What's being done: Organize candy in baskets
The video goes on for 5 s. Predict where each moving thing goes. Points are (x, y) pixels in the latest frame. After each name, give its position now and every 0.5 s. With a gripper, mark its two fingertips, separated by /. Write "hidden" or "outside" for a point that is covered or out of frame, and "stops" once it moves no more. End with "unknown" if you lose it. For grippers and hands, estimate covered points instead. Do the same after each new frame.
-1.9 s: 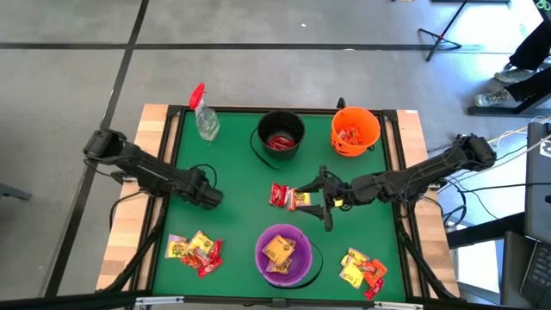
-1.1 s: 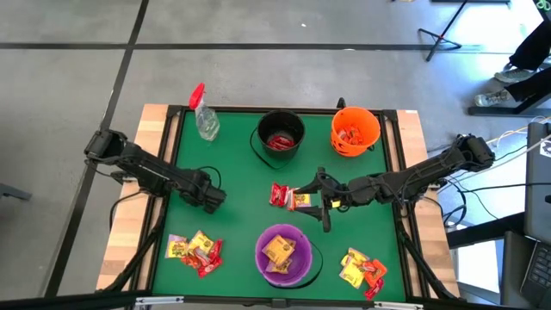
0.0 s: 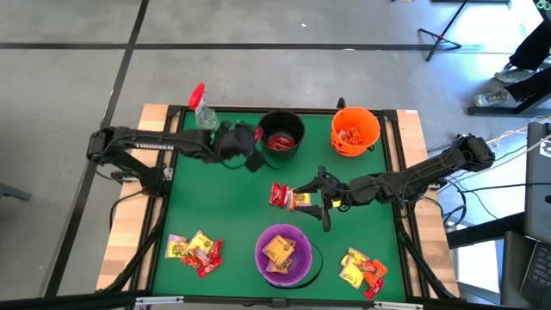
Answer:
red candy: (257, 133) (274, 121) (280, 136) (281, 142) stops
orange candy: (369, 273) (369, 273) (369, 273) (369, 273) (369, 273) hidden hidden hidden hidden hidden (348, 167)
robot's left gripper: (254, 139)/(255, 140) (272, 128)/(273, 129) (273, 131)/(277, 136) (258, 138)/(259, 148) (243, 181)/(243, 193) (245, 190)/(246, 201) stops
robot's right gripper: (293, 207)/(293, 192) (293, 206)/(293, 191) (294, 206)/(294, 191) (310, 226)/(308, 209) (344, 251)/(344, 237) (364, 269)/(366, 254) (365, 269)/(366, 254) (366, 269)/(367, 255) (369, 265)/(369, 260) (365, 257)/(365, 253) (338, 199)/(339, 195)

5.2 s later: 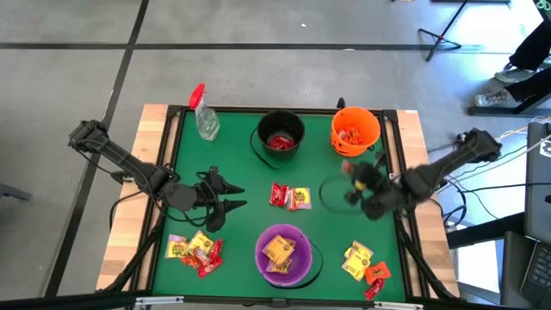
orange candy: (348, 167) (353, 133) (350, 134) (346, 136) stops
robot's left gripper: (244, 192)/(246, 202) (245, 190)/(246, 200) (245, 191)/(247, 201) (245, 190)/(247, 201) (248, 194)/(250, 204) (248, 194)/(250, 204) (246, 201)/(248, 211) stops
robot's right gripper: (344, 167)/(346, 164) (359, 127)/(362, 125) (358, 124)/(362, 123) (350, 138)/(358, 131) (367, 194)/(369, 188) (360, 221)/(359, 212) (351, 268)/(349, 255) (357, 272)/(355, 260) (360, 275)/(361, 264) (368, 279)/(371, 267) (383, 281)/(384, 268)

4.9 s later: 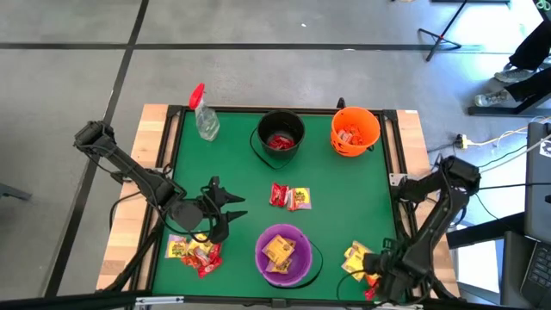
orange candy packet: (377, 273) hidden hidden hidden hidden (338, 170) (306, 184) (281, 195) stops
robot's left gripper: (245, 201)/(247, 212) (245, 201)/(247, 212) (245, 201)/(247, 212) (245, 201)/(247, 212) (246, 201)/(248, 211) (246, 200)/(248, 210) (246, 199)/(248, 209) (246, 199)/(248, 210) (251, 184)/(255, 194) (266, 180)/(268, 189) (267, 176)/(269, 185)
robot's right gripper: (384, 280)/(385, 267) (377, 274)/(379, 262) (375, 265)/(376, 257) (373, 261)/(373, 259) (348, 227)/(348, 226) (336, 170)/(339, 168) (301, 169)/(303, 166) (301, 154)/(302, 152) (300, 163)/(301, 160) (298, 180)/(298, 176) (289, 199)/(289, 190)

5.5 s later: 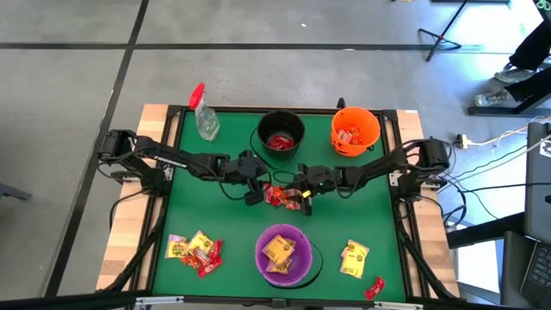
orange candy packet: (281, 195) (281, 195) (281, 195) (281, 195) (281, 194) (281, 190) (298, 164) (330, 133) (345, 129) (345, 132) (346, 134)
robot's left gripper: (267, 174)/(269, 183) (266, 172)/(269, 181) (266, 176)/(268, 185) (248, 168)/(250, 177) (236, 165)/(240, 173) stops
robot's right gripper: (284, 198)/(284, 190) (283, 198)/(283, 189) (283, 202)/(284, 188) (280, 202)/(281, 188) (280, 200)/(282, 189) (280, 192)/(280, 192) (297, 165)/(297, 163) (333, 129)/(335, 128) (350, 128)/(352, 127) (348, 125)/(355, 121) (334, 137)/(338, 129)

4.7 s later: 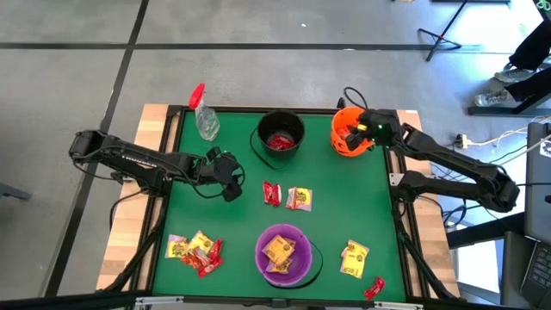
orange and white candy: (291, 199) (291, 199) (291, 199) (291, 199) (291, 199) (291, 199) (291, 196) (290, 190) (294, 180) (330, 145) (357, 126)
robot's right gripper: (348, 126)/(356, 120) (326, 156)/(327, 146) (305, 192)/(304, 181) (296, 201)/(295, 190) (295, 202)/(292, 191) (294, 201)/(292, 190) (291, 201)/(289, 191) (290, 195)/(290, 195) (293, 178)/(293, 177) (331, 138)/(331, 137) (362, 123)/(363, 123)

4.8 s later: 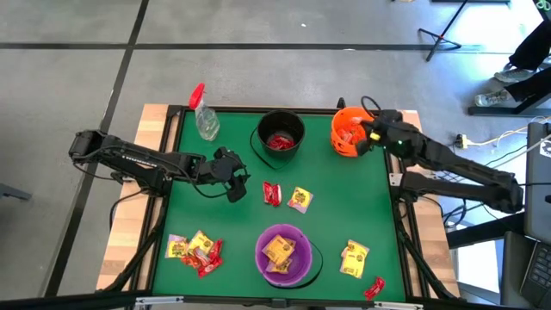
orange and white candy: (357, 122) (356, 131) (353, 134) (353, 134) (353, 134) hidden (353, 134) stops
robot's left gripper: (247, 168)/(250, 176) (247, 168)/(250, 176) (247, 168)/(250, 176) (247, 166)/(251, 175) (247, 166)/(251, 175) (262, 152)/(265, 162) (260, 162)/(262, 172) (264, 185)/(265, 195) (268, 181)/(268, 190) (268, 178)/(266, 191) (273, 187)/(270, 199)
robot's right gripper: (360, 122)/(360, 122) (360, 128)/(362, 126) (346, 129)/(353, 122) (342, 133)/(346, 126) (338, 141)/(340, 132) (322, 143)/(325, 137) (308, 157)/(310, 149) (308, 162)/(310, 152) (309, 164)/(311, 154) (309, 161)/(312, 151) (310, 155)/(313, 146)

